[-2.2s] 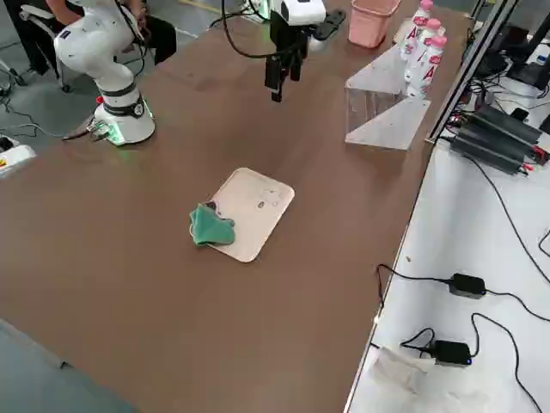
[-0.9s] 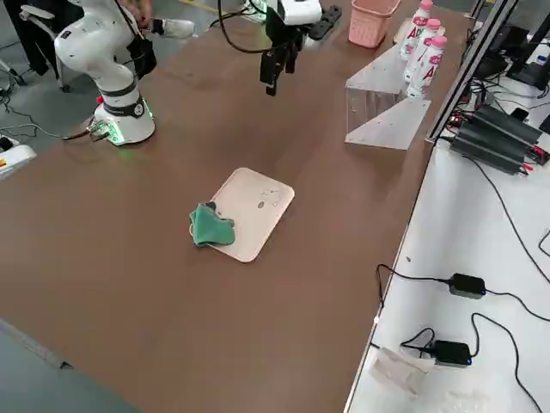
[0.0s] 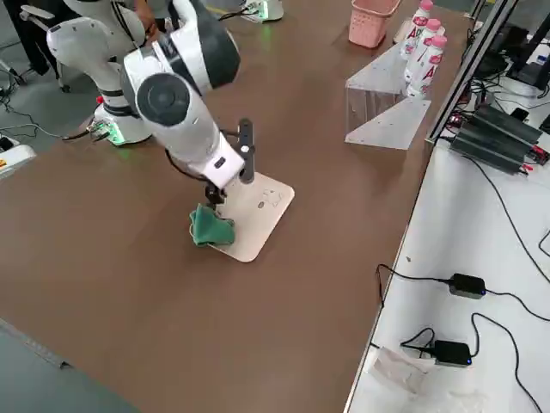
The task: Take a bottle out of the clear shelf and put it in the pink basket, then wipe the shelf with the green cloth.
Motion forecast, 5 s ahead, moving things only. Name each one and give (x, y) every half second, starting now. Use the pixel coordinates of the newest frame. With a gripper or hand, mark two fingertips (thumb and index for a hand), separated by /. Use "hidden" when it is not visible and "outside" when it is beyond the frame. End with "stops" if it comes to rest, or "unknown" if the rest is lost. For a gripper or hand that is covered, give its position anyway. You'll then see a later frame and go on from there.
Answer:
green cloth: (211, 225) (211, 225) (211, 225) (211, 225) (212, 225) (213, 224) (218, 219) (223, 214) (238, 194) (267, 151) (285, 132)
white bottle with pink cap: (415, 31) (415, 31) (415, 31) (415, 31) (415, 31) (415, 30) (414, 25) (413, 20) (412, 17) hidden hidden
hand on the right: (148, 34)/(152, 40) (149, 45)/(155, 51) (150, 56)/(157, 62) (151, 57)/(158, 63) (151, 57)/(158, 63) (151, 57)/(158, 63) outside outside outside (148, 55)/(155, 62) (147, 55)/(154, 62)
robot's left gripper: outside outside outside (421, 1)/outside (423, 6)/(433, 5) (423, 8)/(433, 6) (425, 9)/(432, 7) (428, 2)/(435, 1) outside outside outside
robot's right gripper: (224, 193)/(224, 158) (210, 240)/(212, 207) (206, 248)/(211, 217) (205, 247)/(212, 217) (207, 245)/(214, 215) (208, 241)/(215, 213) (212, 231)/(215, 222) (217, 217)/(218, 216) (250, 172)/(251, 171) (282, 120)/(282, 119) (298, 89)/(298, 89)

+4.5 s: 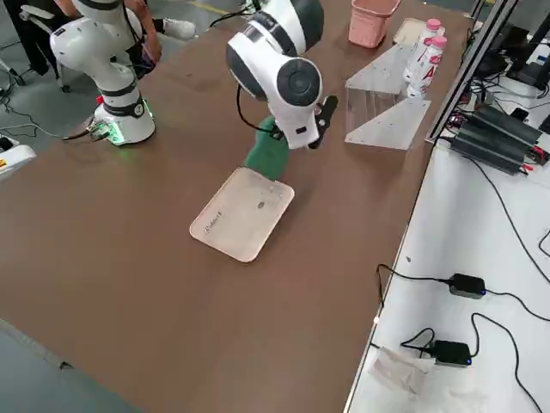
green cloth: (267, 151) (285, 132) (303, 112) (321, 93) (343, 74) (350, 67) (358, 60) (362, 57) (365, 58) (367, 60) (368, 65)
white bottle with pink cap: hidden hidden hidden (384, 12) (377, 16) (374, 18) (372, 20) stops
robot's right gripper: (282, 120)/(282, 119) (298, 89)/(298, 89) (308, 83)/(308, 82) (334, 70)/(333, 70) (351, 55)/(350, 54) (359, 32)/(359, 31) (370, 31)/(370, 30) (380, 31)/(379, 30) (383, 39)/(383, 38) (384, 39)/(384, 39) (385, 45)/(385, 44)

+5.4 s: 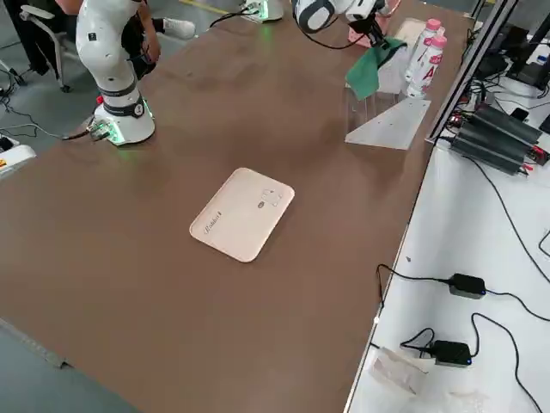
green cloth: (369, 68) (368, 73) (368, 77) (370, 78) (373, 78) (377, 78) (381, 78) stops
hand on the right: (148, 54)/(154, 61) (148, 54)/(154, 61) (148, 53)/(154, 60) (148, 54)/(154, 61) (148, 54)/(155, 62) (149, 54)/(156, 62) (149, 55)/(156, 63) (149, 53)/(156, 61) (152, 42)/(159, 49) (156, 32)/(162, 38) (158, 24)/(164, 29)
robot's right gripper: (387, 46)/(387, 46) (387, 50)/(387, 49) (384, 57)/(384, 56) (391, 53)/(391, 53) (392, 61)/(392, 61) (398, 59)/(398, 59) (409, 52)/(409, 52) (406, 61)/(406, 60) (403, 70)/(403, 70) (403, 69)/(402, 69) (401, 59)/(401, 59)

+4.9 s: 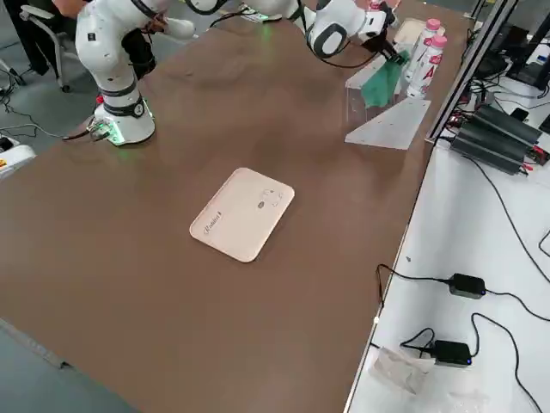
hand on the left: outside outside (150, 30)/(147, 36) (151, 32)/(147, 38) (151, 33)/(148, 39) (151, 35)/(148, 41) (148, 37)/(145, 45) (143, 40)/(139, 48) stops
hand on the right: (158, 23)/(164, 28) (159, 25)/(162, 31) (160, 27)/(160, 34) (160, 27)/(159, 35) stops
robot's right gripper: (402, 61)/(402, 60) (400, 53)/(400, 53) (405, 52)/(404, 51) (413, 79)/(413, 79) (409, 73)/(409, 73) (406, 71)/(406, 71) (395, 72)/(395, 72) (395, 76)/(395, 76) (390, 81)/(390, 81) (389, 62)/(389, 61) (388, 52)/(388, 51)

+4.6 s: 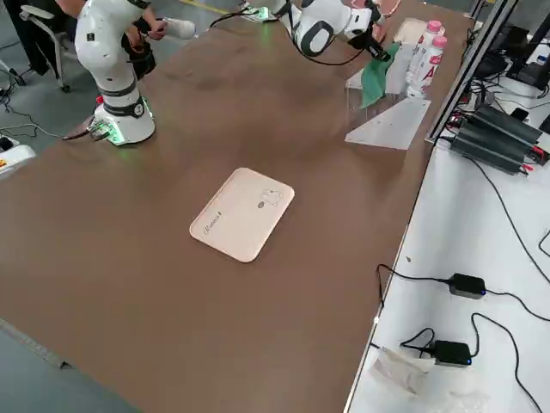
green cloth: (376, 77) (376, 76) (376, 75) (376, 79) (378, 92) (374, 87) (365, 74) (354, 83) (346, 90) (351, 95) (356, 99)
robot's right gripper: (388, 58)/(388, 58) (389, 49)/(389, 48) (393, 46)/(392, 45) (398, 74)/(398, 74) (396, 86)/(396, 86) (397, 72)/(397, 72) (381, 56)/(381, 56) (363, 55)/(363, 54) (359, 79)/(359, 79) (367, 79)/(366, 79) (374, 81)/(373, 80)

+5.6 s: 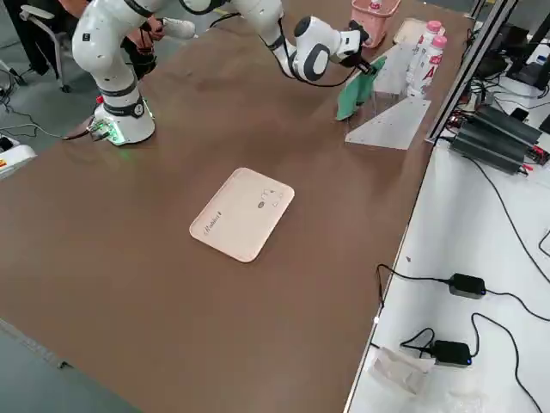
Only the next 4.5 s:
green cloth: (357, 89) (358, 83) (359, 84) (361, 97) (361, 103) (359, 99) (361, 89) (364, 97) (366, 105) (368, 109)
robot's right gripper: (375, 71)/(375, 71) (375, 64)/(375, 64) (381, 69)/(381, 69) (386, 92)/(386, 92) (383, 89)/(383, 89) (380, 85)/(380, 85) (383, 74)/(383, 73) (385, 71)/(385, 71) (394, 93)/(394, 93) (398, 102)/(398, 102)

